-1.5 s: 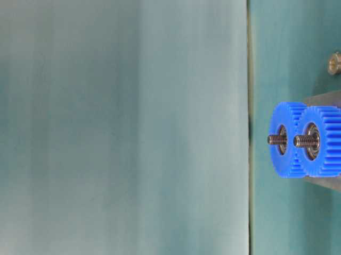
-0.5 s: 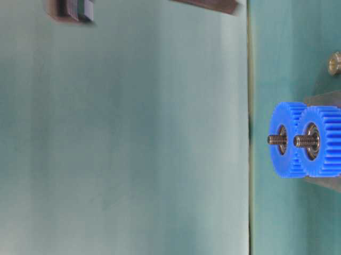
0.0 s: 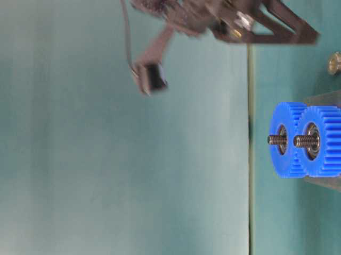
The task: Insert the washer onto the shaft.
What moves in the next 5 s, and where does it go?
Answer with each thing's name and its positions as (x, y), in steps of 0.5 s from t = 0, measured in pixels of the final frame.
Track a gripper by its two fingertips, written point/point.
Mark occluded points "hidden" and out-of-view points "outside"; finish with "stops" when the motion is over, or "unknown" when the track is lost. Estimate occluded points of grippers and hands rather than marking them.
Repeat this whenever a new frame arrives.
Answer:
metal washer: (335, 63) (335, 63) (335, 63) (335, 63) (287, 79) (264, 116) (262, 134) (268, 136) (272, 138) (275, 139) (280, 140)
robot's right gripper: (320, 45)/(294, 46) (337, 72)/(310, 68) outside/(323, 68) outside/(333, 69) (296, 79)/(287, 78) (246, 140)/(241, 136) (265, 149)/(258, 145) (271, 148)/(264, 144) (271, 148)/(264, 144) (278, 150)/(264, 143) (265, 133)/(252, 127)

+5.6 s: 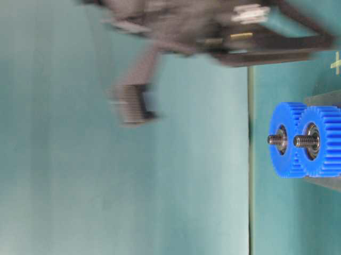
metal washer: hidden hidden hidden hidden hidden hidden (285, 116) (288, 144) (292, 144) (297, 143) (301, 143)
robot's right gripper: outside/(313, 60) outside outside outside outside outside (287, 127)/(274, 128) (292, 148)/(279, 147) (297, 149)/(284, 148) (306, 147)/(292, 147) (309, 146)/(295, 146)

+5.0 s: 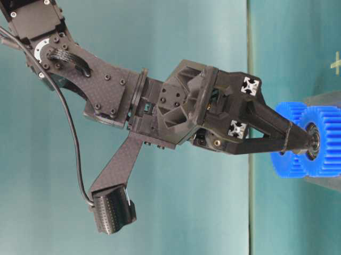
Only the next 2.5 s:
metal washer: (302, 143) (312, 141) stops
robot's right gripper: (309, 146)/(295, 145) (328, 140)/(289, 138) (303, 139)/(270, 137) (262, 104)/(238, 107) (245, 94)/(225, 98) (246, 96)/(226, 99)

